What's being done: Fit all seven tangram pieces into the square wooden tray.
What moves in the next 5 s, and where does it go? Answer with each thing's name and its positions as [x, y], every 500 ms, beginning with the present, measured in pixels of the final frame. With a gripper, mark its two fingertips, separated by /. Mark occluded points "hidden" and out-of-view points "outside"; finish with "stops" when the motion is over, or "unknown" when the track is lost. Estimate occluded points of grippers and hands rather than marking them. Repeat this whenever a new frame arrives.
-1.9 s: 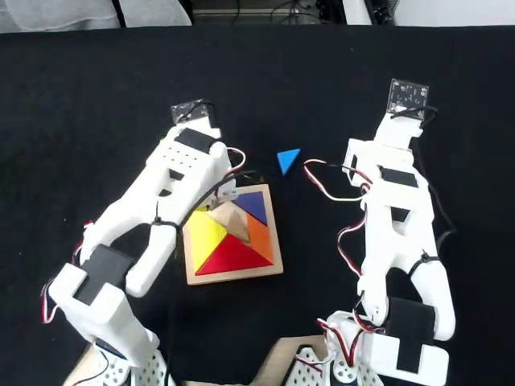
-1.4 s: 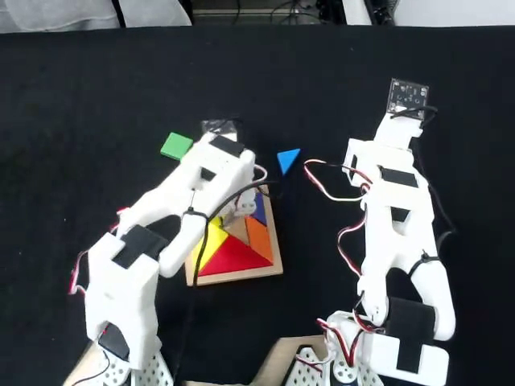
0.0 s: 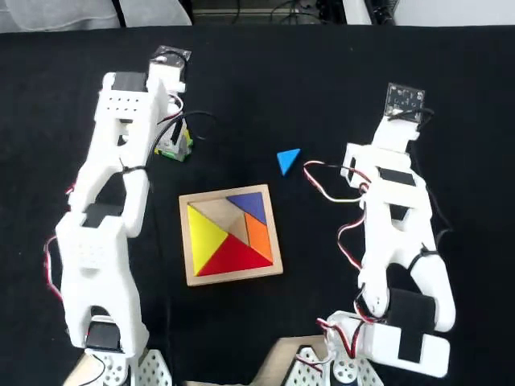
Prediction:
green square tangram piece: [176, 146] [177, 149] [178, 152] [182, 155] [189, 157] [197, 160] hidden hidden [225, 216] [232, 220] [233, 220]
left gripper: [163, 146]/[191, 145] [165, 146]/[191, 146] [166, 147]/[191, 147] [171, 148]/[195, 149] [180, 151]/[204, 154] [188, 154]/[213, 158] [201, 183]/[225, 192] [212, 207]/[235, 219] [215, 210]/[238, 221] [222, 212]/[246, 226] [222, 212]/[254, 225]

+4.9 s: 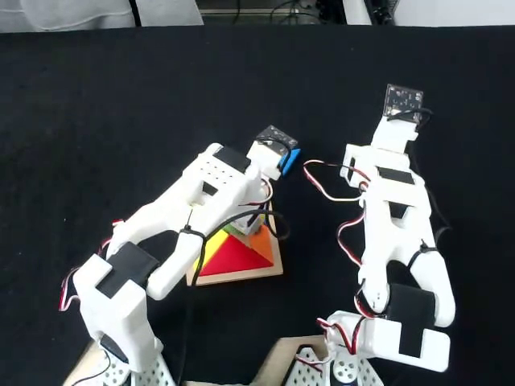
green square tangram piece: [234, 221] [227, 214] [223, 212] [219, 211] [219, 211] [225, 215] [232, 218] stops
left gripper: [223, 213]/[256, 228] [218, 206]/[248, 213] [212, 200]/[236, 204] [206, 194]/[223, 195] [204, 194]/[220, 195] [205, 201]/[218, 202] [202, 206]/[216, 207] [152, 206]/[169, 203] [111, 206]/[131, 200] stops
right gripper: [365, 175]/[385, 178] [365, 175]/[385, 178] [365, 175]/[385, 178] [365, 175]/[385, 178] [365, 175]/[385, 178] [365, 175]/[385, 178] [357, 173]/[377, 176] [317, 164]/[341, 165] [284, 157]/[310, 157] [282, 154]/[304, 157] [279, 151]/[298, 158]

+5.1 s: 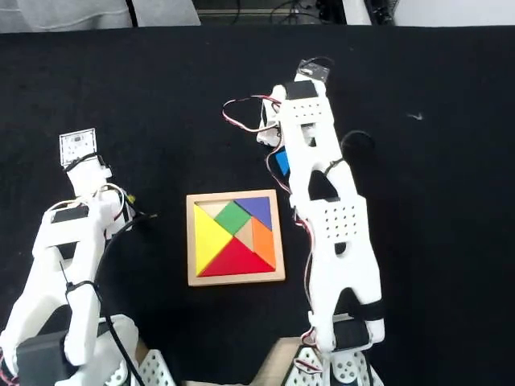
left gripper: [111, 206]/[132, 199] [111, 205]/[132, 198] [111, 204]/[132, 197] [101, 203]/[120, 195] stops
right gripper: [278, 150]/[297, 158] [266, 153]/[283, 153] [254, 155]/[268, 149] [252, 166]/[262, 154] [277, 180]/[286, 167] [274, 172]/[285, 158] [274, 162]/[283, 150] [252, 166]/[259, 153] [218, 213]/[221, 199] [213, 214]/[216, 200] [221, 209]/[224, 192]

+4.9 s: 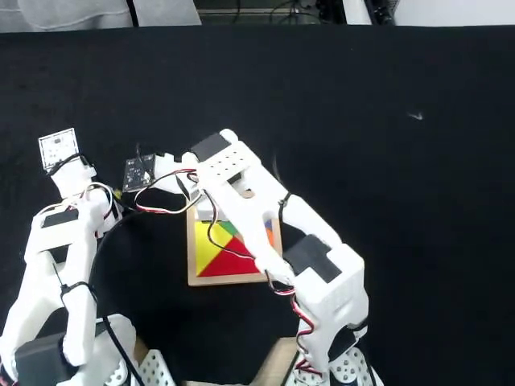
left gripper: [101, 203]/[120, 194] [101, 203]/[120, 194] [90, 172]/[113, 162] [71, 136]/[101, 128] [65, 166]/[99, 161] [97, 195]/[127, 193] [111, 216]/[139, 214] [116, 245]/[144, 244] [117, 251]/[145, 251] stops
right gripper: [213, 215]/[216, 198] [252, 185]/[259, 170] [304, 158]/[316, 148] [354, 153]/[368, 150] [373, 174]/[384, 172] [353, 182]/[362, 181] [326, 197]/[333, 196] [317, 236]/[323, 234] [315, 247]/[321, 244] stops

